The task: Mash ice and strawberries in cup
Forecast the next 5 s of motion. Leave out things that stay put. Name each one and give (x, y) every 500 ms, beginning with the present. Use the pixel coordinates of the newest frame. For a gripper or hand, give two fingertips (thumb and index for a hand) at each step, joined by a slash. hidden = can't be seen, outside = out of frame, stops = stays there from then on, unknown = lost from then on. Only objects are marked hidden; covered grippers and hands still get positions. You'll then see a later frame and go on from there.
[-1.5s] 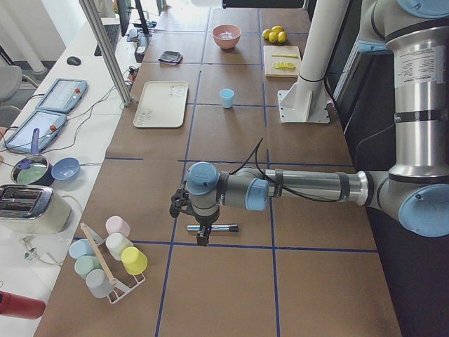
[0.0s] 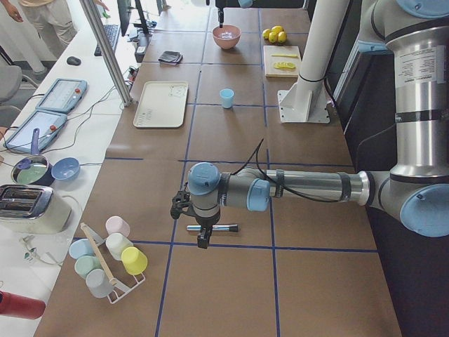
clear ice cube: (224, 36) (224, 36) (224, 36) (224, 36) (220, 33) (217, 30) (219, 43) (220, 57) (222, 70) (225, 81) (227, 87)
hand on the left: (20, 17)/(22, 22) (27, 24)/(27, 29) (34, 31)/(33, 36) (41, 37)/(39, 43) outside outside outside outside outside outside outside
hand on the right: (103, 6)/(109, 10) (94, 8)/(99, 11) (84, 10)/(89, 12) (75, 11)/(79, 13) outside outside outside outside outside outside outside
robot's right gripper: (222, 28)/(221, 22) (223, 36)/(222, 30) (224, 38)/(223, 32) (224, 39)/(223, 34) (224, 38)/(223, 36) (218, 33)/(218, 31) (207, 33)/(207, 31) (206, 50)/(205, 48) (221, 72)/(220, 70) (228, 86)/(227, 83) (226, 90)/(226, 87)

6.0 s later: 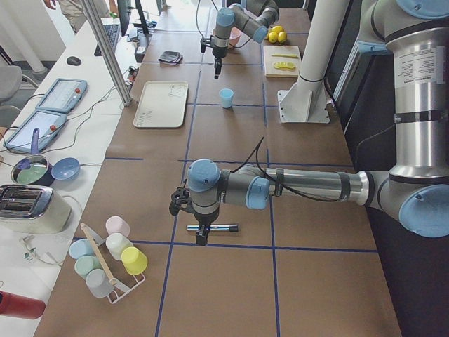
clear ice cube: hidden (231, 36) (231, 36) (231, 36) (231, 36) (231, 36) (231, 36) (231, 35) (231, 36) (229, 50) (227, 63)
hand on the left: (55, 4)/(54, 9) (66, 48)/(68, 49) (73, 63)/(79, 60) (73, 64)/(79, 60) (77, 60)/(84, 57) (89, 49)/(96, 46) (101, 38)/(109, 36) (106, 32)/(114, 31) (103, 33)/(111, 32) (93, 42)/(99, 40) (83, 52)/(88, 48)
hand on the right: (112, 11)/(116, 15) (95, 9)/(100, 12) outside outside outside outside outside outside outside outside outside
robot's right gripper: (217, 79)/(217, 69) (212, 43)/(211, 35) (222, 26)/(221, 20) (228, 29)/(227, 22) (231, 34)/(230, 27) (232, 37)/(231, 31) (233, 38)/(232, 33) (233, 37)/(233, 35) (232, 35)/(232, 33) (225, 35)/(224, 33) (222, 56)/(221, 54)

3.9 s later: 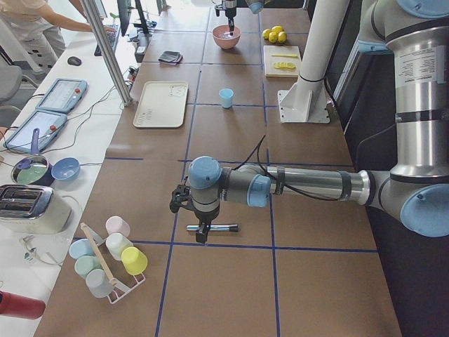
clear ice cube: (232, 34) (229, 47) (227, 61) (225, 75) hidden hidden hidden hidden hidden hidden hidden
hand on the left: (105, 31)/(113, 31) (95, 41)/(101, 39) (84, 50)/(90, 46) (74, 60)/(78, 54) (72, 60)/(77, 54) (72, 59)/(77, 54) (71, 58)/(77, 53) (84, 49)/(89, 46) (84, 52)/(90, 49) (73, 64)/(79, 60) (75, 62)/(80, 59)
robot's right gripper: (233, 36)/(232, 34) (227, 34)/(226, 32) (221, 52)/(221, 50) (226, 77)/(226, 74) (230, 88)/(231, 85) (230, 93)/(230, 90) (228, 94)/(229, 86) (213, 75)/(214, 65) (212, 40)/(210, 32) (225, 31)/(221, 24) (227, 33)/(224, 27)

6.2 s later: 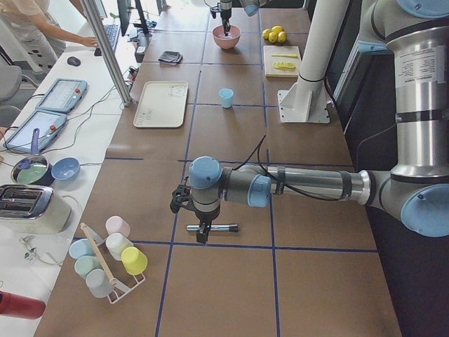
hand on the left: (92, 46)/(98, 44) (78, 59)/(84, 56) (73, 64)/(79, 61) (74, 64)/(79, 61) (73, 64)/(79, 61) (73, 64)/(79, 61) (73, 64)/(79, 61) (73, 64)/(79, 61) (78, 57)/(84, 54) (85, 47)/(92, 43) (85, 46)/(92, 42)
robot's left gripper: (205, 239)/(212, 216) (205, 239)/(212, 215) (205, 239)/(212, 216) (205, 239)/(212, 215) (205, 239)/(212, 215) (205, 239)/(212, 215) (205, 239)/(212, 216) (205, 239)/(212, 216) (200, 236)/(208, 213) (186, 223)/(196, 201) (179, 214)/(190, 193)
robot's right gripper: (228, 37)/(226, 34) (226, 34)/(225, 33) (215, 34)/(215, 32) (215, 63)/(216, 61) (222, 86)/(222, 84) (225, 92)/(226, 90) (226, 94)/(228, 89) (218, 87)/(221, 77) (198, 57)/(199, 48) (199, 21)/(197, 14) (219, 4)/outside

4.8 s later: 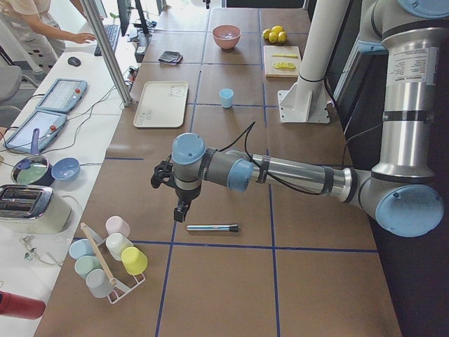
red strawberry: hidden hidden hidden (227, 181) (227, 181) (227, 181) (227, 181) (227, 181) (227, 181) (224, 173) (219, 161)
hand on the left: (88, 41)/(95, 38) (82, 50)/(89, 46) (76, 59)/(83, 54) (73, 63)/(79, 58) stops
robot's left gripper: (183, 219)/(193, 197) (178, 207)/(189, 187) (196, 178)/(202, 160) (213, 175)/(217, 159) (220, 183)/(224, 167) (224, 187)/(228, 172) (226, 188)/(230, 173) (226, 187)/(230, 174) (226, 187)/(229, 174) (227, 184)/(228, 178) (224, 173)/(226, 167)
robot's right gripper: (208, 11)/(205, 4) (229, 3)/outside (233, 2)/outside stops

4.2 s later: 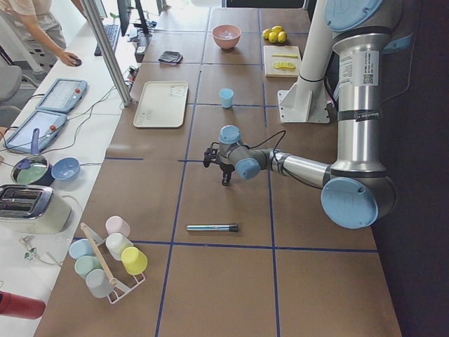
red strawberry: (227, 181) (222, 168) (218, 155) (217, 135) (219, 107) (223, 94) (227, 85) hidden hidden hidden hidden
hand on the left: (73, 64)/(79, 61) (72, 64)/(78, 61) (72, 64)/(77, 61) (70, 63)/(75, 59) (67, 61)/(72, 54) outside outside outside outside outside outside
robot's left gripper: (226, 187)/(229, 175) (227, 182)/(228, 176) (222, 164)/(223, 159) (211, 139)/(212, 134) (217, 109)/(217, 105) (227, 92)/(227, 88) (227, 87)/(227, 84) (228, 88)/(228, 83) (228, 92)/(228, 81) (206, 118)/(211, 106) (184, 166)/(195, 150)

